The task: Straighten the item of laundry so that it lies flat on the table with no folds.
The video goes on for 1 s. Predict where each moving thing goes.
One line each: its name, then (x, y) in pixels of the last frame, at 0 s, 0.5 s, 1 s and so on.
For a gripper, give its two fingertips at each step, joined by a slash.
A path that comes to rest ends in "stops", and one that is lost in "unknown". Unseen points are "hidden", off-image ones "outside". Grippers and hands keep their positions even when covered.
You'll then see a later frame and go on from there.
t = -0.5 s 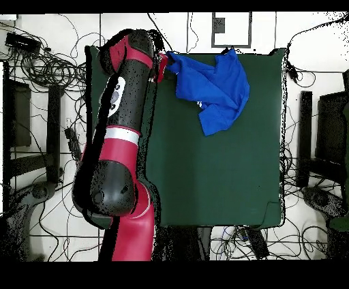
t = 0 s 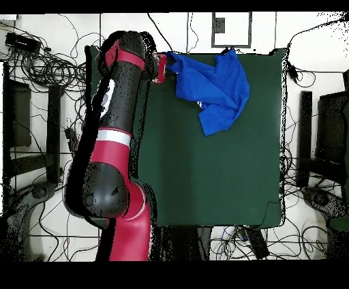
gripper: (178, 64)/(177, 75) (175, 66)/(175, 77) (177, 78)/(175, 89)

